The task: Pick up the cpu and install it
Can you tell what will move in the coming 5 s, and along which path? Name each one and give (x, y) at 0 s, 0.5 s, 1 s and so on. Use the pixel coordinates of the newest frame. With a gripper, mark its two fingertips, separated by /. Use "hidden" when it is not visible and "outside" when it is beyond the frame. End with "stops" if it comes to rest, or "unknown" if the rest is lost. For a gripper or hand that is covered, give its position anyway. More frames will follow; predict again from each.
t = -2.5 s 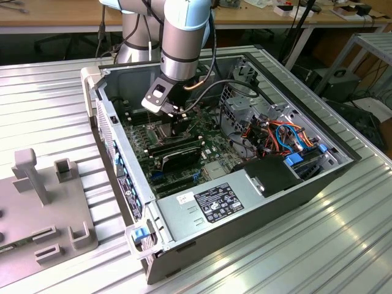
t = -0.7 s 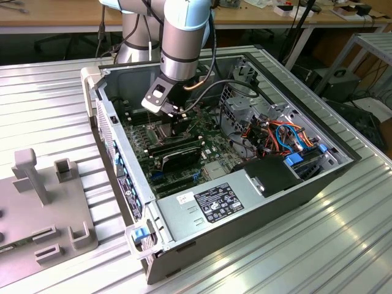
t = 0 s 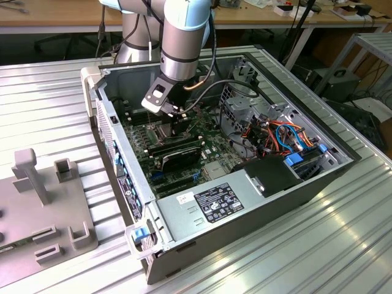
gripper: (174, 136)/(167, 124) (174, 136)/(167, 124) (174, 136)/(167, 124) (174, 136)/(167, 124) (174, 136)/(167, 124) (174, 136)/(167, 124) (175, 136)/(166, 123) (175, 136)/(166, 123) (175, 135)/(167, 121) (175, 132)/(167, 119) (176, 129)/(168, 116)

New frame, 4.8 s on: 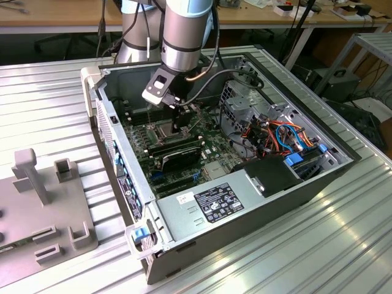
gripper: (176, 131)/(167, 117) (177, 127)/(168, 113) (177, 126)/(168, 112) (177, 126)/(168, 113) (177, 126)/(168, 113) (176, 126)/(169, 114) (174, 122)/(171, 119) stops

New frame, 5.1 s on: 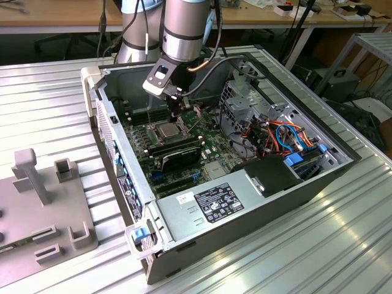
gripper: (173, 120)/(173, 120) (173, 118)/(173, 118) (174, 116)/(174, 116) (174, 113)/(174, 113) (175, 111)/(175, 111) (175, 111)/(175, 111) (175, 111)/(175, 111) (176, 110)/(176, 110) (178, 110)/(178, 110) (180, 110)/(180, 110) (182, 109)/(181, 109)

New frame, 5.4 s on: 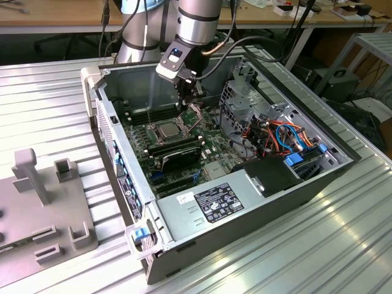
gripper: (184, 109)/(183, 109) (187, 108)/(187, 108) (191, 107)/(191, 107) (195, 107)/(195, 106) (199, 106)/(199, 105) (203, 105)/(203, 105) (207, 104)/(207, 104) (208, 105)/(207, 105) (207, 108)/(207, 108) (206, 110)/(206, 110) (206, 111)/(206, 111)

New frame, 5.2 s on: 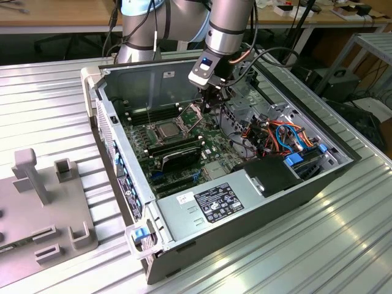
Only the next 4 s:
gripper: (206, 111)/(206, 111) (206, 111)/(206, 111) (205, 111)/(205, 111) (205, 111)/(205, 111) (205, 111)/(204, 111) (203, 112)/(203, 111) (202, 112)/(201, 112) (200, 112)/(200, 112) (198, 113)/(198, 113)

